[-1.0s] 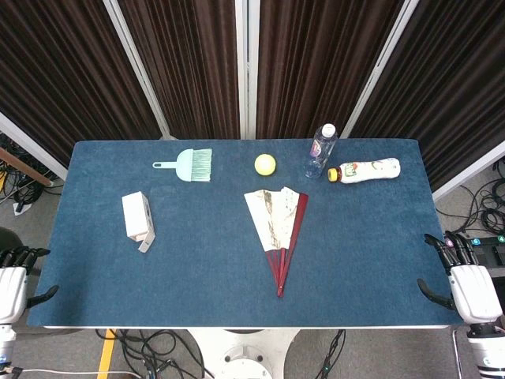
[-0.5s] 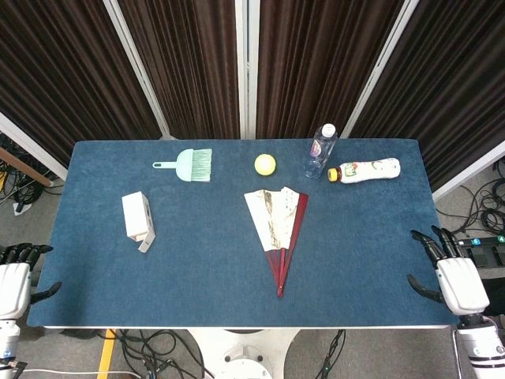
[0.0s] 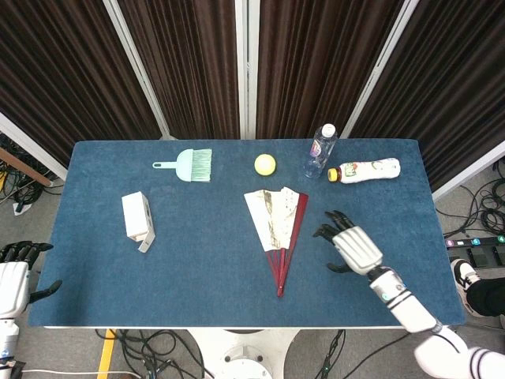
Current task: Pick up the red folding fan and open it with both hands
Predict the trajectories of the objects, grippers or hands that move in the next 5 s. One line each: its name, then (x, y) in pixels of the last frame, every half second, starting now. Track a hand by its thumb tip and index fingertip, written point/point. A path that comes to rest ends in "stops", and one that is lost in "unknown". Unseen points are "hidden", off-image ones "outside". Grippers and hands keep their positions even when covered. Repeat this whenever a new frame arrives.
red folding fan: (277, 227) (277, 227) (274, 226) (269, 224) (267, 215) (251, 194) (238, 178) (224, 178) (220, 181) (228, 185) (239, 188)
left robot hand: (62, 281)/(54, 246) (64, 280)/(54, 245) (69, 278)/(61, 243) (89, 262)/(83, 225) (149, 233)/(145, 192) (204, 231)/(205, 191) (217, 228)/(206, 188) (217, 217)/(200, 183) (212, 201)/(191, 182) (189, 199)/(177, 184) (165, 206)/(163, 185)
right robot hand: (327, 265)/(313, 235) (294, 252)/(285, 232) (287, 251)/(276, 235) (271, 242)/(257, 229) (261, 220)/(245, 204) (245, 200)/(229, 181) (228, 189)/(211, 168) (215, 187)/(198, 166) (214, 190)/(198, 170) (236, 194)/(220, 180) (271, 212)/(258, 206)

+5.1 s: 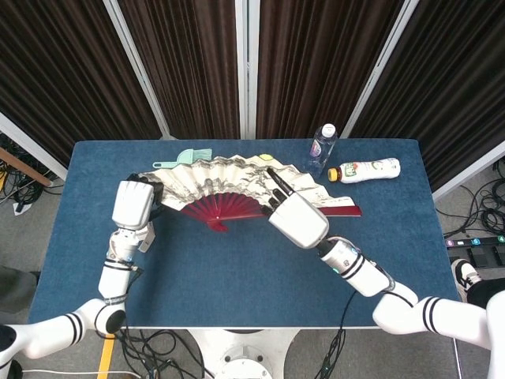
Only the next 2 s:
red folding fan: (241, 189) (255, 206) (273, 219) (267, 225) (267, 225)
left robot hand: (162, 207)/(161, 186) (177, 216)/(182, 204) (191, 225)/(193, 210) (197, 225)/(202, 198) (129, 226)/(127, 183)
right robot hand: (276, 215)/(263, 210) (297, 236)/(284, 229) (303, 248)/(286, 222) (313, 258)/(296, 229) (349, 254)/(339, 208)

